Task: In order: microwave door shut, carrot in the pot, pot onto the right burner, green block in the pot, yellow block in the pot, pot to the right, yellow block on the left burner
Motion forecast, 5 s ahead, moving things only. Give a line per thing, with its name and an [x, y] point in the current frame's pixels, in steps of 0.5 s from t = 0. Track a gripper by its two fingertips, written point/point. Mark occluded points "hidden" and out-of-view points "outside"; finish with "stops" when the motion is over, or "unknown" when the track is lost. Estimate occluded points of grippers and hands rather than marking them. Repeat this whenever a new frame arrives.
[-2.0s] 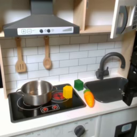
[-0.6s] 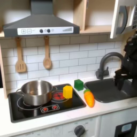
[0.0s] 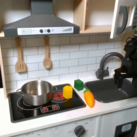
white microwave door: [125, 16] [125, 16] [125, 16] [125, 16] [125, 16] [123, 16] [121, 16] [118, 15] [115, 15] [113, 14] [112, 14]
gripper: [118, 86]/[132, 85] [119, 84]/[133, 83] [118, 80]/[132, 79] [117, 76]/[130, 75] [114, 72]/[127, 71] [111, 67]/[123, 66] [108, 64]/[119, 62] [101, 61]/[112, 60] [96, 60]/[107, 59] [90, 58]/[100, 56] [88, 57]/[98, 55]

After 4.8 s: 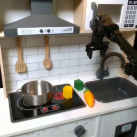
gripper: [88, 57]/[98, 55] [86, 60]/[96, 58] [85, 73]/[95, 71] [85, 79]/[96, 78] [86, 85]/[96, 84] [87, 88]/[98, 87] [85, 91]/[96, 90] [85, 91]/[96, 90] [85, 94]/[96, 94] [84, 97]/[95, 96] [83, 100]/[93, 99]

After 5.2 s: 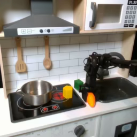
orange toy carrot: [91, 98] [91, 96] [86, 88] [75, 84] [64, 86] [55, 86] [48, 86] [42, 86] [39, 92] [40, 92] [54, 93]
steel pot: [37, 93] [37, 93] [37, 93] [37, 93] [37, 93] [37, 93] [37, 93] [37, 93] [38, 93] [44, 93] [51, 93]
yellow block: [68, 92] [68, 92] [68, 92] [68, 92] [68, 92] [68, 92] [68, 92] [68, 92] [68, 92] [68, 92] [72, 91]
gripper: [84, 101]/[92, 100] [84, 98]/[92, 97] [79, 90]/[86, 88] [67, 87]/[74, 85] [56, 88]/[64, 87] [47, 89]/[54, 87] [39, 87]/[46, 87] [35, 87]/[42, 87] [34, 93]/[45, 92] [40, 95]/[50, 94] [48, 94]/[58, 93]

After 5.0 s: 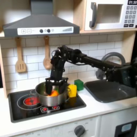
orange toy carrot: [54, 93] [56, 93] [57, 93] [57, 93] [56, 93] [56, 93] [56, 93] [56, 93] [55, 93] stops
steel pot: [51, 93] [54, 93] [54, 93] [54, 93] [54, 93] [54, 93] [54, 93] [54, 93] [53, 93] stops
yellow block: [72, 91] [74, 90] [74, 90] [74, 90] [74, 90] [74, 90] [74, 90] [74, 90] [73, 90] [75, 90] [75, 89]
gripper: [48, 94]/[58, 93] [53, 89]/[63, 88] [61, 77]/[70, 78] [67, 79]/[77, 78] [69, 86]/[79, 85] [69, 84]/[79, 84] [69, 86]/[79, 85] [69, 86]/[79, 86] [67, 87]/[77, 87] [68, 92]/[78, 92] [72, 94]/[79, 93]

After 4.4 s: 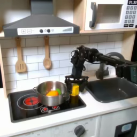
yellow block: [74, 90] [75, 89] [75, 88] [75, 88] [75, 87] [76, 87] [76, 87] [73, 86] [72, 86] stops
gripper: [68, 91]/[78, 91] [71, 94]/[79, 93] [75, 92]/[76, 92] [75, 91]/[78, 91] [73, 86]/[83, 85] [77, 84]/[86, 82] [81, 86]/[89, 84] [78, 84]/[86, 81] [76, 81]/[84, 78] [74, 81]/[83, 80] [72, 80]/[81, 79]

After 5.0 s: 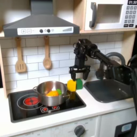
yellow block: [72, 86] [73, 86] [75, 85] [76, 85] [76, 85] [76, 85] [72, 87] [69, 87] stops
green block: [78, 84] [80, 84] [83, 83] [85, 83] [85, 83] [85, 83] [81, 84] [79, 84] stops
gripper: [72, 80]/[81, 79] [75, 80]/[84, 78] [76, 80]/[85, 79] [78, 83]/[86, 81] [77, 83]/[86, 82] [77, 83]/[86, 84] [75, 82]/[84, 84] [71, 86]/[80, 87] [72, 86]/[81, 85] [72, 85]/[81, 84] [71, 86]/[80, 85]

